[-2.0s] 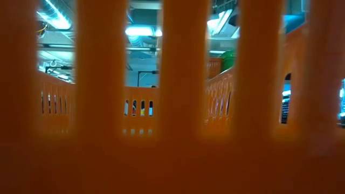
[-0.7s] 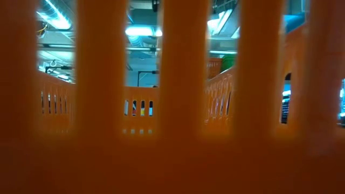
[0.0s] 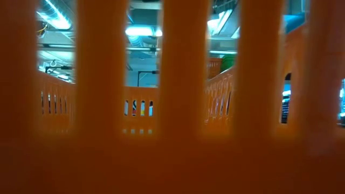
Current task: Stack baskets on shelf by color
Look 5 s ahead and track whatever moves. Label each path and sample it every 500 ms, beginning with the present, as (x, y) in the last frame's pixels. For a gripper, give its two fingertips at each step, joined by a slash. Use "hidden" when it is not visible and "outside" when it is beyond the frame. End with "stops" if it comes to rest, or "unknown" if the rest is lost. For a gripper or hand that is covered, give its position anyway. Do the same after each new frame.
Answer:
orange plastic basket: (167, 105) (167, 105) (167, 105) (167, 105) (167, 104) (166, 100) (168, 74) (171, 33) (178, 12) (187, 26) (193, 36)
left gripper: outside outside outside outside (151, 84)/(166, 78) (135, 107)/(145, 103) outside outside outside (178, 34)/(181, 32) (184, 41)/(186, 38)

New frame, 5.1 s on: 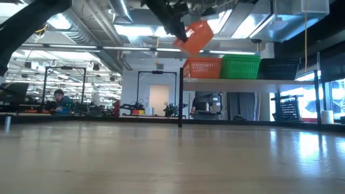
orange plastic basket: (194, 38) (194, 42) (195, 46) (196, 47) (198, 54) (201, 61) (202, 64) stops
left gripper: (185, 43)/(187, 40) (187, 46)/(189, 44) (189, 49)/(190, 47) (190, 48)/(191, 46) (191, 48)/(193, 46) (193, 48)/(195, 46) (194, 50)/(196, 48) (193, 53)/(196, 52) (191, 35)/(193, 34) outside outside

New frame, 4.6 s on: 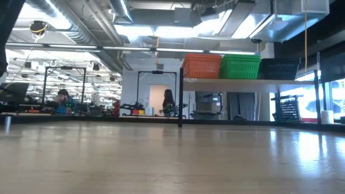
left gripper: outside outside outside outside outside outside (78, 10)/(76, 7) (88, 25)/(87, 21) (90, 31)/(89, 27) (90, 34)/(89, 29) (90, 36)/(88, 32)

